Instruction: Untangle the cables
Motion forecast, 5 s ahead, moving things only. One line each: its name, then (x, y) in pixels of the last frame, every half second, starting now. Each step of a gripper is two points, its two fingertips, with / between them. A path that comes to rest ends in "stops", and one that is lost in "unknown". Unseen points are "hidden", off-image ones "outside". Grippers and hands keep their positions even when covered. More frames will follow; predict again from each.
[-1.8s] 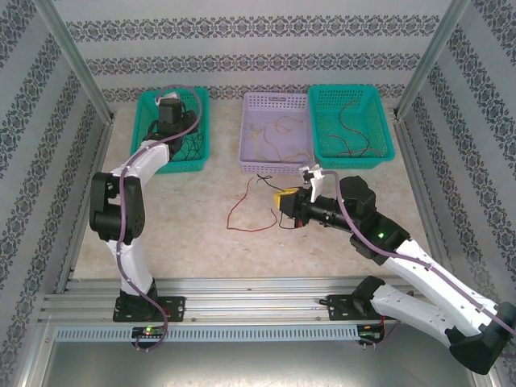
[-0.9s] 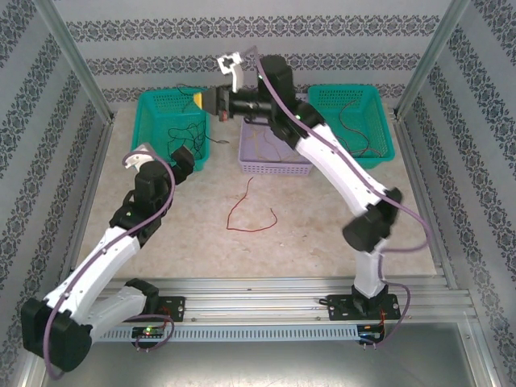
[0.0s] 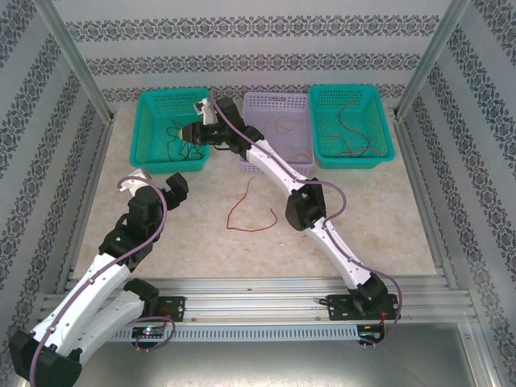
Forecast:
black cable: (189, 138) (193, 139) (198, 140) (202, 140) (203, 139) (203, 139) (203, 139) (203, 140) (198, 141) (181, 146) (172, 148)
robot's left gripper: (150, 191)/(176, 177) (153, 192)/(180, 178) (156, 187)/(183, 174) (159, 180)/(188, 168) (172, 166)/(202, 157) (185, 149)/(214, 146) (191, 143)/(216, 145) (198, 145)/(210, 147) (202, 138)/(202, 138) (162, 142)/(165, 142) (158, 142)/(185, 133)
robot's right gripper: (181, 135)/(183, 135) (178, 127)/(191, 127) (185, 119)/(201, 117) (213, 123)/(233, 117) (249, 184)/(269, 177) (245, 191)/(264, 187) (249, 192)/(268, 186) (251, 190)/(269, 185) (250, 193)/(268, 187) (243, 199)/(260, 193) (238, 206)/(255, 199)

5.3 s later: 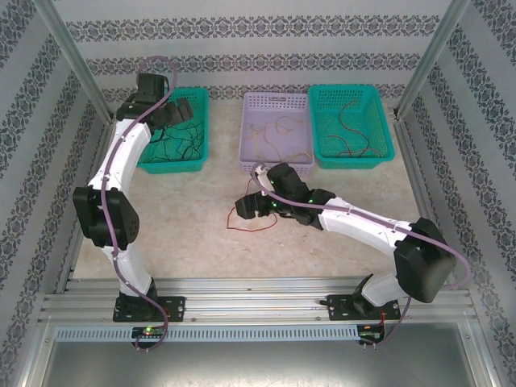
red cable: (249, 212) (249, 212) (249, 212) (249, 212) (253, 210) (260, 199) (290, 173) (324, 141) (340, 130) (350, 133) (345, 138)
robot's left gripper: (157, 122)/(184, 112) (147, 136)/(175, 122) (147, 172)/(175, 159) (148, 171)/(175, 158) (148, 171)/(175, 158) (148, 171)/(175, 157) (152, 172)/(178, 159) (157, 173)/(184, 161) (162, 173)/(189, 162) (165, 174)/(192, 163) (167, 174)/(194, 164)
robot's right gripper: (237, 205)/(255, 199) (239, 207)/(257, 202) (236, 191)/(253, 189) (243, 191)/(252, 191) (245, 189)/(245, 189) (247, 165)/(247, 165) (289, 133)/(289, 133) (331, 98)/(331, 98) (344, 84)/(344, 84) (363, 95)/(363, 95) (350, 98)/(363, 105)

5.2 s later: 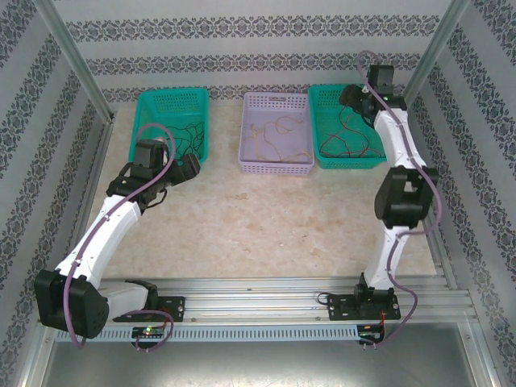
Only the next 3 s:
robot's left gripper: (166, 174)/(193, 164) (159, 178)/(188, 170) (146, 183)/(177, 178) (145, 185)/(175, 183) (148, 184)/(176, 183) stops
robot's right gripper: (346, 97)/(363, 105) (337, 129)/(365, 135) (341, 174)/(370, 178) (334, 180)/(362, 180) (334, 174)/(361, 175) stops

